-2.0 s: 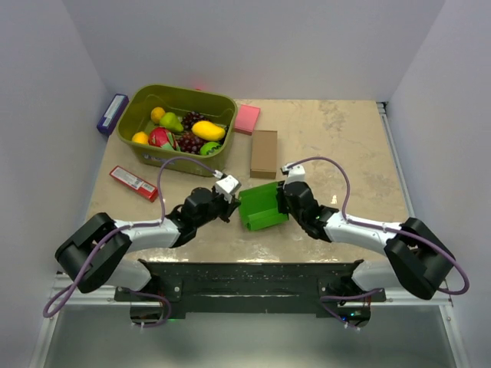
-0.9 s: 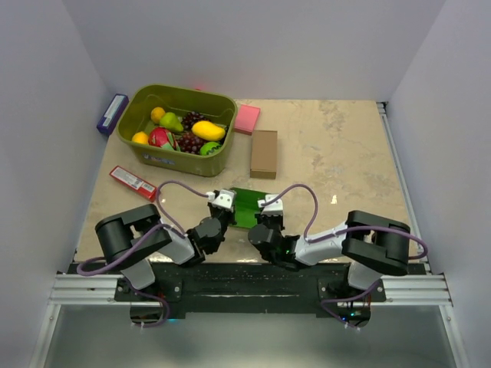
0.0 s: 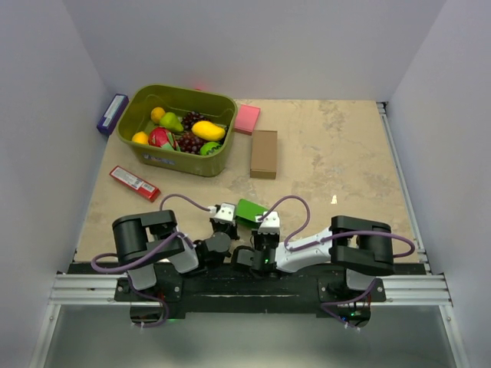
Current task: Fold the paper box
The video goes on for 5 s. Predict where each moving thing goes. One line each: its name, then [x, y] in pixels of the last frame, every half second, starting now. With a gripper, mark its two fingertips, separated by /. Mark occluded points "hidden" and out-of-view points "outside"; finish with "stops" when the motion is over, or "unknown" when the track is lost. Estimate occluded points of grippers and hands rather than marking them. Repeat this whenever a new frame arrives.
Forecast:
green paper box: [252, 214] [260, 212] [265, 212] [265, 212] [268, 211] [265, 207] [263, 207] [265, 213] [267, 215] stops
robot's left gripper: [237, 212]/[237, 212] [243, 211]/[243, 211] [245, 211]/[245, 211] [246, 211]/[246, 211] [241, 214]/[248, 216] [230, 226]/[249, 236] [218, 205]/[238, 212] [242, 195]/[258, 201] [247, 209]/[256, 212] [250, 208]/[256, 210] [251, 208]/[256, 209]
robot's right gripper: [266, 225]/[266, 225] [257, 230]/[275, 230] [258, 239]/[273, 237] [257, 204]/[270, 204] [251, 214]/[263, 214] [251, 212]/[263, 212] [250, 210]/[265, 211] [262, 207]/[274, 208] [259, 208]/[272, 209] [274, 200]/[294, 204] [275, 214]/[286, 218]

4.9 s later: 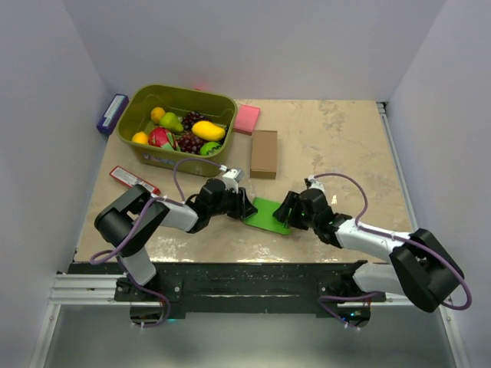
green paper box: [269, 215] [264, 217] [261, 218] [259, 218] [261, 219] [262, 220] [262, 220] [265, 218] [269, 221] [257, 219] [253, 215]
robot's left gripper: [251, 208]/[256, 210] [240, 206]/[255, 211] [226, 203]/[241, 205] [235, 211]/[246, 211] [242, 214]/[247, 214] [239, 214]/[250, 214] [243, 219]/[253, 219] [250, 218]/[253, 217] [254, 219]/[255, 218] [242, 217]/[243, 216] [237, 213]/[237, 213]
robot's right gripper: [274, 214]/[288, 219] [278, 217]/[279, 218] [277, 217]/[277, 218] [275, 215]/[276, 215] [277, 215]/[277, 215] [278, 216]/[278, 216] [278, 216]/[279, 216] [280, 214]/[282, 214] [278, 208]/[293, 210] [270, 206]/[281, 208] [269, 208]/[276, 210]

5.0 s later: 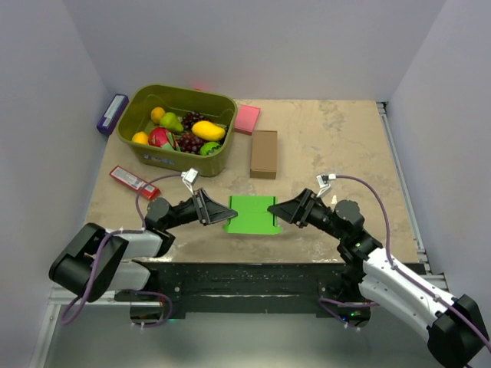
green paper box: [252, 215] [251, 214] [249, 214] [251, 215] [241, 222] [237, 236] [237, 244] [237, 246] [239, 236] [241, 227] [241, 227]
robot's left gripper: [236, 213]/[236, 212] [235, 213]/[234, 213] [234, 213]/[234, 212] [235, 213]/[236, 213] [225, 219]/[226, 217] [222, 237]/[224, 234] [221, 247]/[223, 243] [219, 238]/[223, 229] [195, 194]/[206, 195] [202, 189]/[213, 203] [220, 200]/[226, 214]
robot's right gripper: [269, 208]/[275, 210] [269, 209]/[271, 209] [266, 208]/[267, 209] [265, 201]/[274, 201] [240, 229]/[259, 210] [231, 266]/[242, 240] [236, 256]/[241, 240] [238, 241]/[240, 236] [244, 230]/[246, 225] [241, 229]/[243, 224] [239, 237]/[240, 231]

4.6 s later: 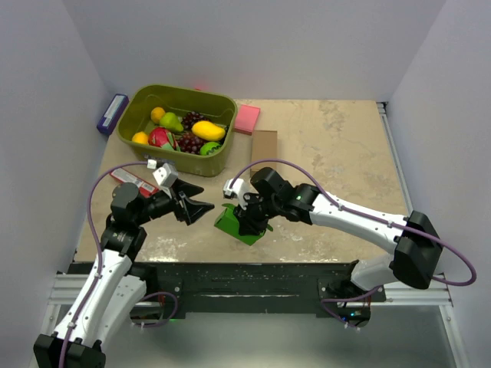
green paper box: [242, 225] [241, 228] [240, 230] [240, 230] [243, 229] [245, 230] [246, 234] [246, 234] [250, 225] [254, 217] [251, 226]
robot's left gripper: [204, 190]/[213, 204] [220, 200]/[227, 214] [222, 202]/[226, 210] [226, 207]/[228, 210] [228, 209]/[228, 209] [231, 210]/[231, 210] [230, 216]/[230, 216] [228, 217]/[228, 217] [228, 220]/[228, 220] [224, 233]/[224, 233] [218, 199]/[231, 208]
robot's right gripper: [240, 232]/[242, 226] [239, 237]/[240, 231] [239, 238]/[240, 233] [239, 238]/[240, 233] [239, 235]/[241, 230] [243, 235]/[245, 230] [244, 238]/[247, 233] [244, 238]/[246, 233] [245, 236]/[247, 232] [251, 221]/[254, 216] [247, 234]/[250, 229]

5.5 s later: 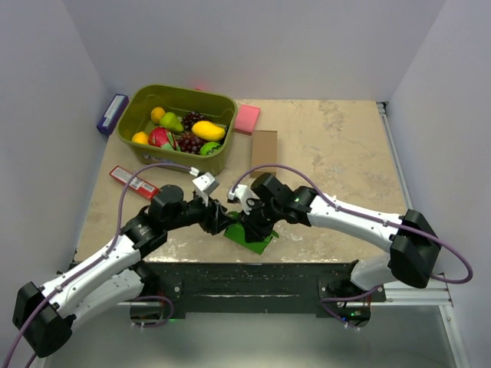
robot's left gripper: [227, 210]/[236, 220] [231, 212]/[235, 217] [235, 213]/[236, 214] [239, 216]/[239, 216] [239, 221]/[239, 221] [238, 220]/[238, 220] [241, 216]/[241, 216] [242, 216]/[242, 216] [239, 215]/[239, 215] [247, 217]/[247, 217] [246, 215]/[246, 215]

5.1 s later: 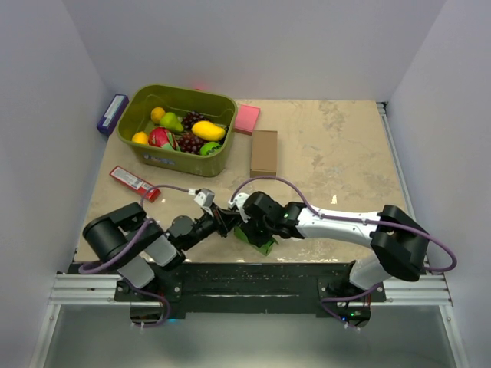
green paper box: [255, 236] [248, 238] [244, 239] [244, 240] [243, 241] [241, 241] [241, 240] [243, 235] [249, 232] stops
robot's left gripper: [244, 215]/[244, 215] [235, 216]/[235, 216] [230, 218]/[230, 218] [232, 217]/[232, 217] [229, 218]/[229, 218] [228, 219]/[228, 219] [225, 222]/[225, 222] [224, 216]/[224, 216] [218, 199]/[229, 208] [213, 220]/[229, 228] [221, 212]/[234, 219]
robot's right gripper: [251, 240]/[254, 235] [243, 241]/[246, 236] [240, 242]/[243, 237] [240, 243]/[243, 239] [239, 243]/[242, 239] [238, 244]/[241, 240] [237, 245]/[240, 240] [236, 241]/[239, 236] [245, 237]/[248, 233] stops

